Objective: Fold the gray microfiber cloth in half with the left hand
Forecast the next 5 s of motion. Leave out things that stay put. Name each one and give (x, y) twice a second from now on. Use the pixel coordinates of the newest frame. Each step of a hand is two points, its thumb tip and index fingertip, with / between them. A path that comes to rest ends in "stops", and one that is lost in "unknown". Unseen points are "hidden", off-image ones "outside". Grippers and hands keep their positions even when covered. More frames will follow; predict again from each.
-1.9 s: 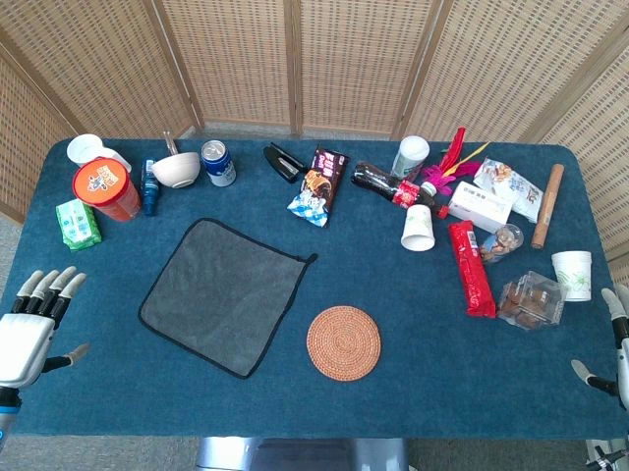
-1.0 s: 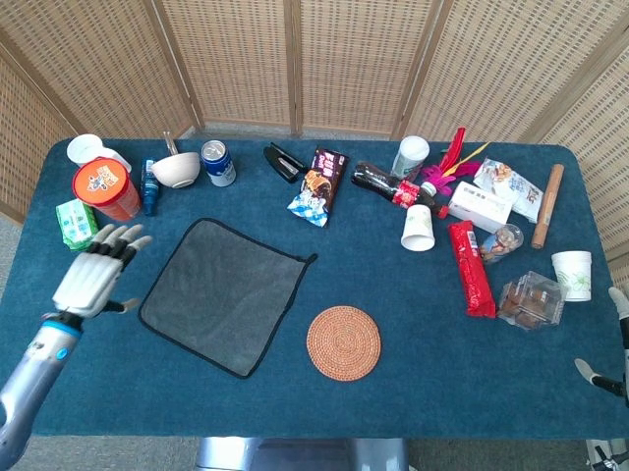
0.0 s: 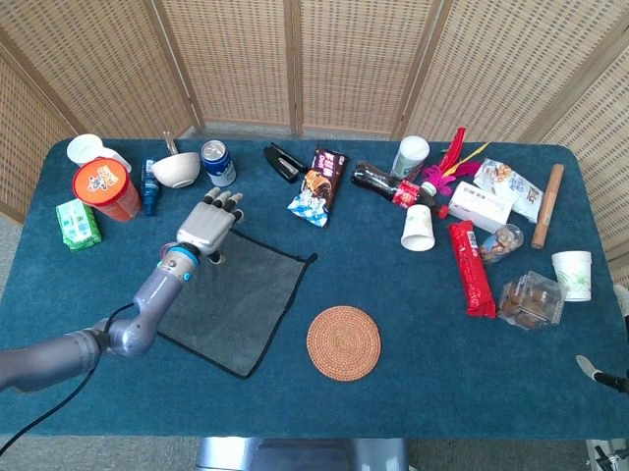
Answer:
left robot hand: (222, 259)/(241, 217) (235, 265)/(253, 224) (241, 266)/(258, 227) (245, 264)/(262, 227) (246, 261)/(262, 227) (245, 260)/(260, 228) (244, 260)/(258, 230) (244, 261)/(257, 234) (244, 262)/(256, 239) (245, 260)/(254, 242) (244, 258)/(251, 244)

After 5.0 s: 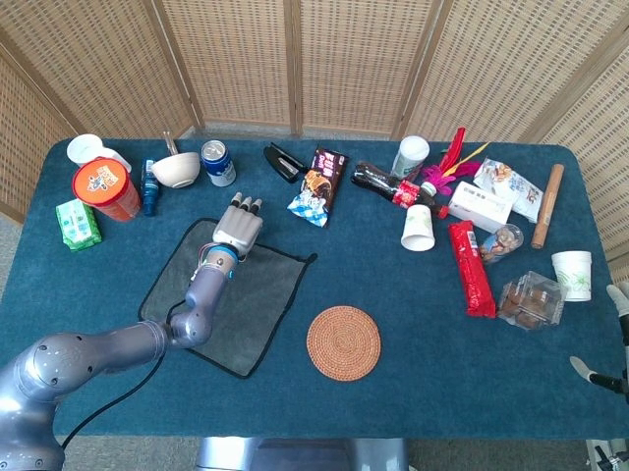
gray and blue microfiber cloth: (224, 296) (224, 296) (224, 296) (224, 296) (224, 297) (224, 298) (222, 300) (221, 303) (218, 307) (215, 311) (213, 313)
left robot hand: (244, 258)/(251, 244) (246, 259)/(251, 249) (246, 258)/(249, 250) (246, 257)/(249, 251) (244, 259)/(247, 254) (240, 265)/(243, 259) (236, 277)/(239, 271) (231, 292)/(235, 286) (221, 306)/(226, 300) (215, 322)/(221, 315) (206, 330)/(214, 322)
right robot hand: (571, 357)/(607, 286) (569, 357)/(605, 286) (567, 358)/(603, 286) (565, 358)/(601, 287) (564, 359)/(599, 287) (562, 360)/(596, 287) (560, 360)/(594, 287) (559, 361)/(592, 287) stops

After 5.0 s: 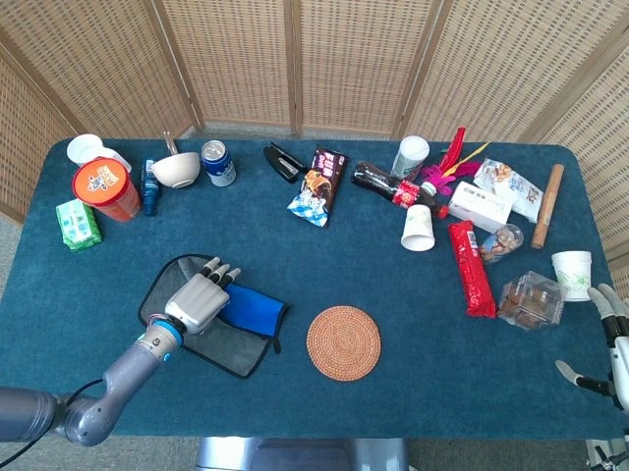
left robot hand: (206, 330)/(214, 322) (198, 341)/(211, 329) (195, 346)/(215, 325) (205, 332)/(229, 306) (207, 335)/(231, 310) (208, 338)/(230, 316) (208, 338)/(226, 320) (209, 337)/(223, 324) (210, 336)/(220, 327) (205, 338)/(214, 331) (196, 344)/(204, 337)

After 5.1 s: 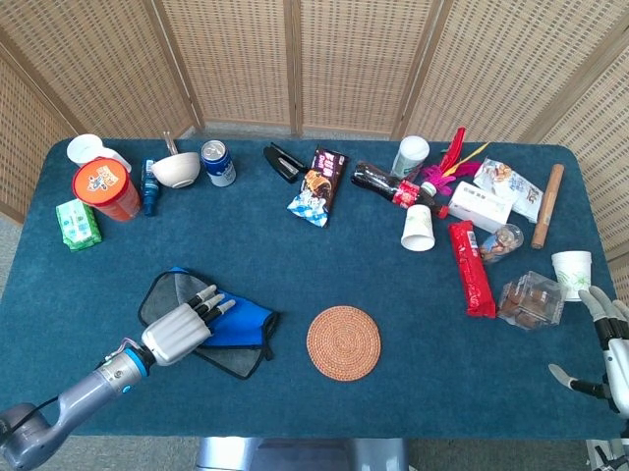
left robot hand: (195, 345)/(202, 339) (182, 349)/(192, 341) (180, 354)/(191, 345) (179, 355)/(195, 342) (177, 357)/(193, 343) (175, 359)/(198, 339) (175, 361)/(207, 335) (209, 369)/(242, 346) (230, 371)/(256, 352) (238, 372)/(258, 358) (243, 373)/(259, 361)

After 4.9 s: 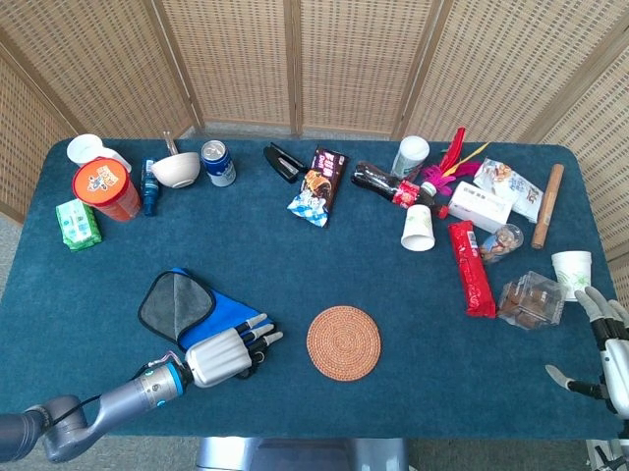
left robot hand: (243, 373)/(258, 361) (246, 373)/(259, 360) (247, 373)/(255, 364) (247, 378)/(260, 368) (248, 384)/(266, 372) (248, 387)/(278, 370) (239, 382)/(289, 354) (235, 369)/(288, 336) (228, 345)/(272, 310) (205, 323)/(246, 286) (193, 316)/(228, 284)

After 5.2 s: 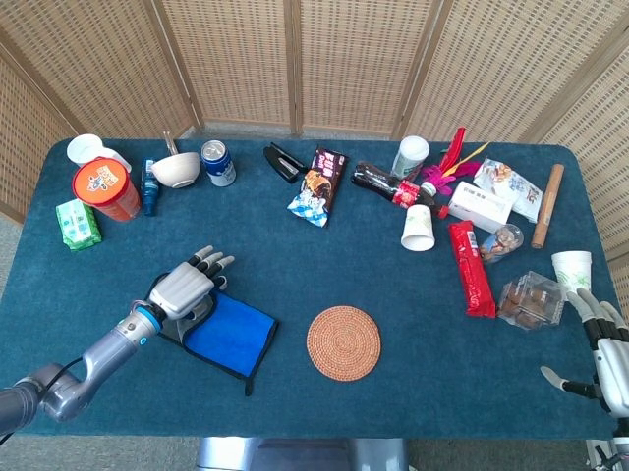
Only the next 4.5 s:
left robot hand: (193, 316)/(223, 287) (191, 315)/(213, 293) (188, 313)/(206, 296) (187, 312)/(201, 297) (169, 319)/(185, 303) (150, 322)/(164, 307) (145, 322)/(173, 293) (152, 320)/(200, 274) (164, 325)/(196, 295) (173, 324)/(201, 298)

